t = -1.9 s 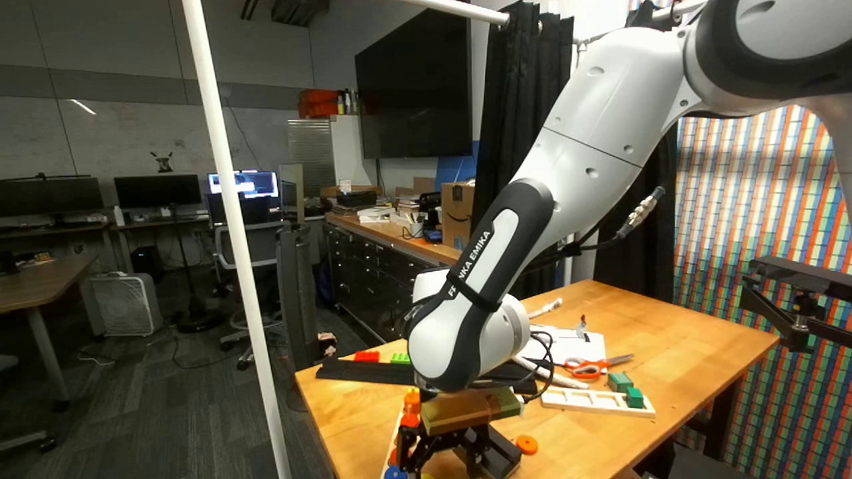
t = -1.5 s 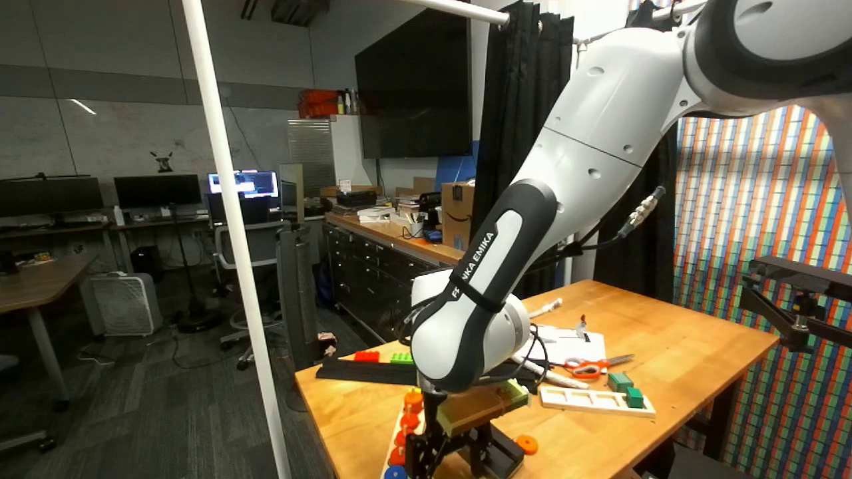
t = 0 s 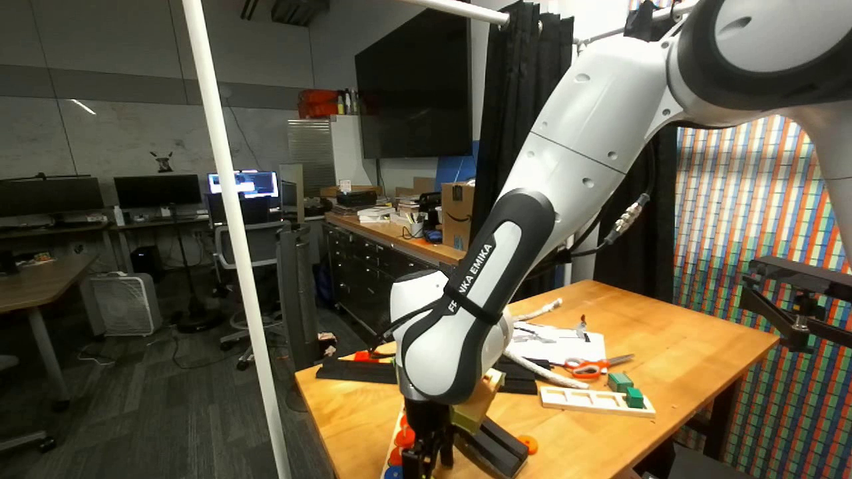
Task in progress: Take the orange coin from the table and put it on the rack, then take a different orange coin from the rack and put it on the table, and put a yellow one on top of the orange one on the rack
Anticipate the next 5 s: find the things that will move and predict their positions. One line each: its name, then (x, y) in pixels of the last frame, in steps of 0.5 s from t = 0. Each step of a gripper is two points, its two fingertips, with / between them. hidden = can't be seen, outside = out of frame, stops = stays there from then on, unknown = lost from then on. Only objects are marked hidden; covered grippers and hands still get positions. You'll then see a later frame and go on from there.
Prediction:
yellow coin: hidden hidden hidden (425, 477) (426, 474) (424, 472) (420, 454) (414, 426) (409, 414) stops
gripper: (446, 464)/outside (439, 461)/outside (430, 459)/outside (425, 461)/outside (422, 468)/outside (421, 467)/outside (419, 446)/(409, 463) (415, 417)/(404, 431) (411, 406)/(399, 419) stops

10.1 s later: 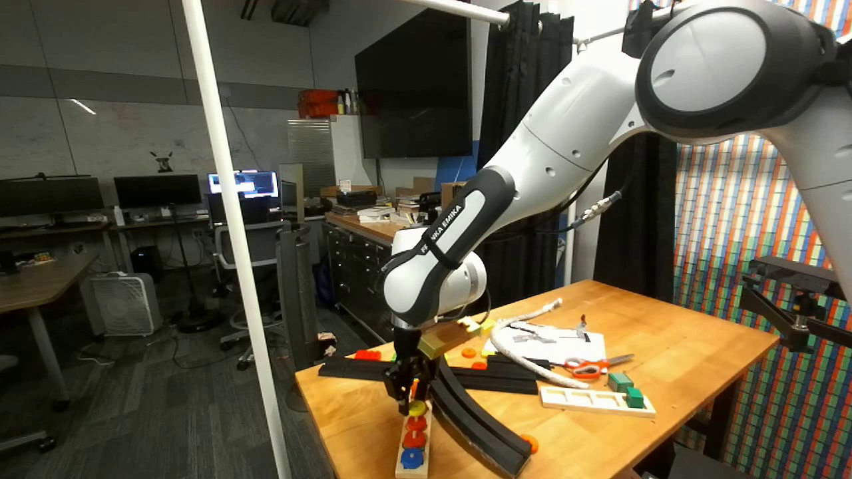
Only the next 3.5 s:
gripper: (420, 402)/(406, 412) (422, 409)/(408, 418) (426, 413)/(407, 425) (439, 404)/(405, 422) (446, 376)/(407, 391) (485, 349)/(439, 359) (545, 332)/(497, 338) (589, 293)/(549, 307)

